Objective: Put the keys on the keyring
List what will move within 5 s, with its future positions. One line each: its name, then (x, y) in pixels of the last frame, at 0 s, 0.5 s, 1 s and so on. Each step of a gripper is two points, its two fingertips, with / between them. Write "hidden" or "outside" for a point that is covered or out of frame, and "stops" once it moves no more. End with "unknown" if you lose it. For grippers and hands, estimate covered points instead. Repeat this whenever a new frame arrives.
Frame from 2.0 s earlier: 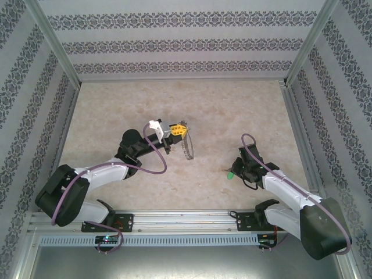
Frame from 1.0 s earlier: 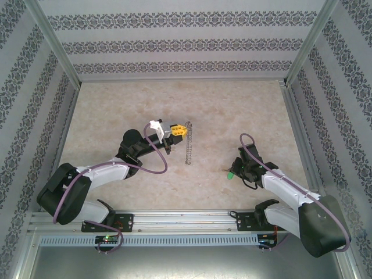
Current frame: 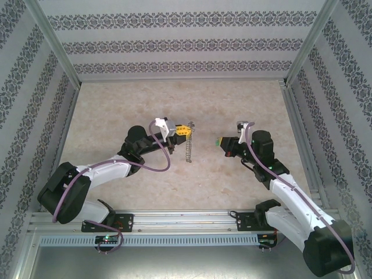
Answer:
large metal keyring with small rings: (189, 142) (194, 148) (197, 151) (197, 152) (196, 154) (195, 154) (196, 153) stops
key with green tag: (218, 142) (210, 143) (204, 143) stops
robot's left gripper: (191, 131)/(191, 131) (196, 137)/(196, 138) (197, 141)/(197, 141) stops
robot's right gripper: (220, 139)/(220, 139) (212, 136)/(212, 136) (204, 140)/(205, 139) (201, 141)/(201, 140) (201, 139)/(201, 138) (202, 138)/(202, 137) (205, 136)/(206, 136) (209, 137)/(209, 137) (204, 140)/(205, 140) stops

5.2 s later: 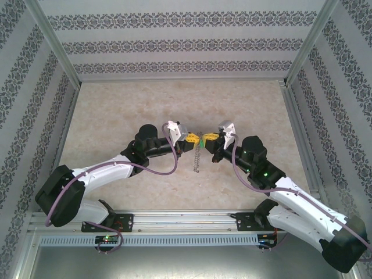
robot's right gripper: (203, 137)/(203, 137) (205, 136)/(205, 135) (205, 135)/(205, 135) (206, 135)/(207, 135) (207, 135)/(207, 134) (208, 136)/(209, 136) (213, 135)/(213, 134) (216, 136)/(223, 132) (208, 144)/(216, 138) (205, 144)/(211, 138) (203, 141)/(209, 136)

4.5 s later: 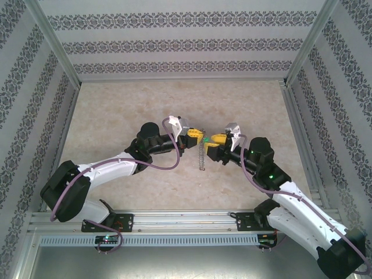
large metal keyring with small rings: (202, 150) (201, 150) (201, 149) (201, 149) (201, 149) (202, 149) (203, 148) (204, 146) (202, 145) (199, 141) (198, 143)
key with green tag: (206, 140) (205, 140) (205, 141) (205, 141) (205, 141) (206, 140) (207, 139) (208, 138) (206, 136) (200, 132) (199, 131)
robot's left gripper: (202, 135)/(203, 135) (203, 134)/(203, 135) (203, 135)/(203, 135) (203, 135)/(203, 136) (203, 135)/(203, 136) (203, 134)/(203, 134) (204, 133)/(204, 134) (204, 132)/(204, 132) (203, 131)/(204, 131) (197, 125)/(197, 125) (196, 125)/(196, 125)
robot's right gripper: (205, 144)/(211, 138) (203, 141)/(209, 136) (205, 136)/(209, 133) (208, 133)/(208, 133) (212, 136)/(215, 134) (208, 141)/(216, 135) (206, 141)/(213, 136) (206, 141)/(209, 138) (207, 143)/(212, 139) (208, 130)/(214, 125) (200, 126)/(204, 121)

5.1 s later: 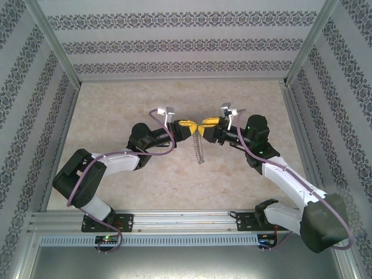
large metal keyring with small rings: (198, 143) (197, 140) (192, 139) (196, 136) (195, 138) (196, 138) (193, 136) (192, 134) (191, 135) (199, 134) (198, 127)
key with green tag: (199, 131) (201, 133) (202, 135) (205, 133) (204, 132) (203, 131) (202, 132) (201, 131) (201, 130) (199, 123) (199, 117)
robot's left gripper: (196, 125)/(196, 125) (196, 124)/(196, 124) (196, 122)/(196, 123) (192, 110)/(195, 116) (193, 117)/(196, 125) (192, 119)/(194, 125) (193, 121)/(195, 126) (194, 121)/(195, 124) (195, 121)/(195, 121) (196, 118)/(196, 118) (195, 111)/(195, 112)
robot's right gripper: (199, 127)/(203, 122) (198, 128)/(200, 125) (199, 126)/(200, 126) (201, 122)/(202, 122) (198, 121)/(199, 121) (197, 122)/(198, 122) (197, 123)/(197, 123) (196, 123)/(196, 123) (196, 121)/(196, 121) (204, 122)/(209, 117) (202, 128)/(210, 123)

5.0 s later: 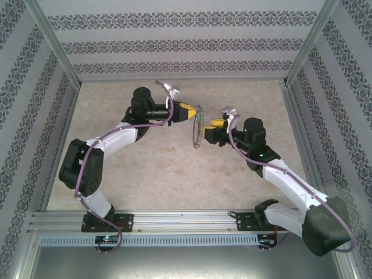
large metal keyring with small rings: (198, 127) (196, 125) (194, 125) (194, 126) (193, 126) (192, 126) (188, 125) (189, 124) (192, 124) stops
robot's right gripper: (203, 128)/(210, 123) (195, 126)/(204, 121) (193, 121)/(201, 115) (195, 119)/(197, 117) (195, 120)/(195, 120) (192, 124)/(193, 124) (188, 127)/(188, 127) (203, 130)/(209, 126) (206, 111)/(212, 108) (202, 104)/(205, 103) (198, 104)/(201, 103)

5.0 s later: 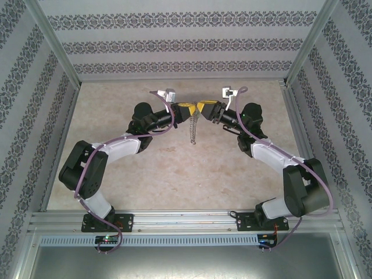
large metal keyring with small rings: (194, 123) (195, 123) (193, 122) (194, 121) (192, 125) (194, 126) (192, 127) (191, 130) (191, 129) (191, 128) (196, 132)
key with green tag: (195, 115) (196, 114) (196, 114) (196, 113) (198, 117) (198, 119) (197, 121) stops
robot's left gripper: (195, 107)/(195, 107) (195, 107)/(195, 107) (195, 106)/(195, 106) (195, 105)/(195, 105) (190, 98)/(194, 103) (189, 99)/(191, 104) (190, 107)/(192, 111) (191, 110)/(193, 113) (192, 112)/(193, 115) (194, 113)/(195, 114) (195, 115)/(195, 115)
robot's right gripper: (198, 104)/(201, 103) (197, 105)/(199, 104) (197, 105)/(198, 105) (198, 104)/(198, 104) (198, 108)/(198, 108) (197, 110)/(197, 110) (196, 113)/(196, 113) (196, 114)/(196, 113) (196, 112)/(196, 112) (196, 112)/(196, 112) (201, 110)/(204, 107)

